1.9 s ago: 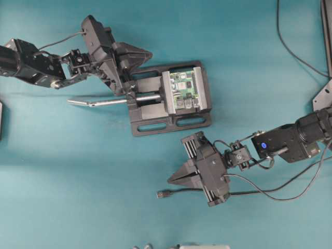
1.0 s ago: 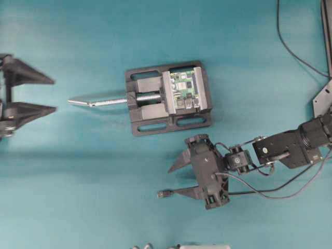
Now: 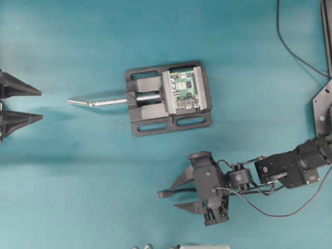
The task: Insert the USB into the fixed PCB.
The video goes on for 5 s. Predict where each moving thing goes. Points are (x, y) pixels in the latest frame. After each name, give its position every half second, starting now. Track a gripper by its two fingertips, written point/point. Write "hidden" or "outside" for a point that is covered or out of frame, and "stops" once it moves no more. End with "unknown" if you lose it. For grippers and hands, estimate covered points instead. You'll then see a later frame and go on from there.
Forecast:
black USB cable plug: (164, 194) (164, 194) (164, 194) (164, 192) (168, 189) (182, 181) (194, 157) (204, 139) (210, 132) (204, 130) (201, 125)
robot's right gripper: (175, 211)/(169, 188) (170, 206)/(166, 183) (170, 209)/(166, 186) (171, 202)/(169, 191) (176, 203)/(174, 194) (185, 193)/(184, 183) (195, 163)/(199, 154) (200, 146)/(207, 140) (208, 136)/(216, 132) (202, 134)/(211, 130) (198, 132)/(207, 128)

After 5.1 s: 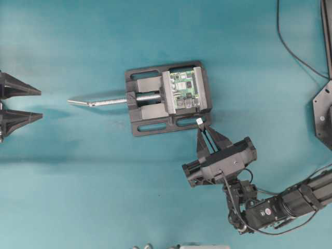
black USB cable plug: (201, 125) (201, 117) (200, 116) (200, 114) (199, 113) (199, 112) stops
robot's right gripper: (198, 131)/(207, 127) (197, 123)/(206, 120) (194, 120)/(203, 116) (196, 120)/(206, 116) (196, 118)/(205, 115) (195, 118)/(204, 115) (194, 117)/(203, 114) (190, 116)/(200, 114) stops

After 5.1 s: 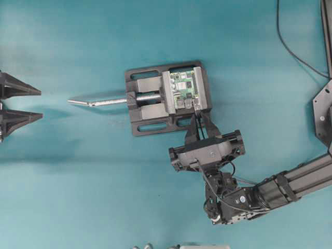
robot's right gripper: (190, 115)/(199, 112) (191, 114)/(201, 111) (189, 113)/(199, 110) (190, 112)/(199, 109) (187, 107)/(197, 105) (186, 107)/(195, 104) (185, 109)/(194, 106) (184, 110)/(193, 107) (185, 113)/(194, 110) (184, 116)/(195, 112) (184, 127)/(195, 122)

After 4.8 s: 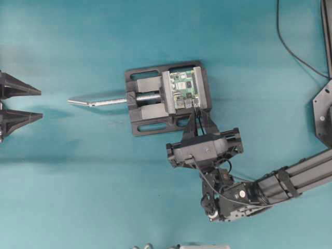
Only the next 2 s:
robot's right gripper: (184, 120)/(195, 116) (183, 133)/(194, 128) (180, 134)/(197, 126) (192, 130)/(211, 119) (205, 111)/(221, 94)

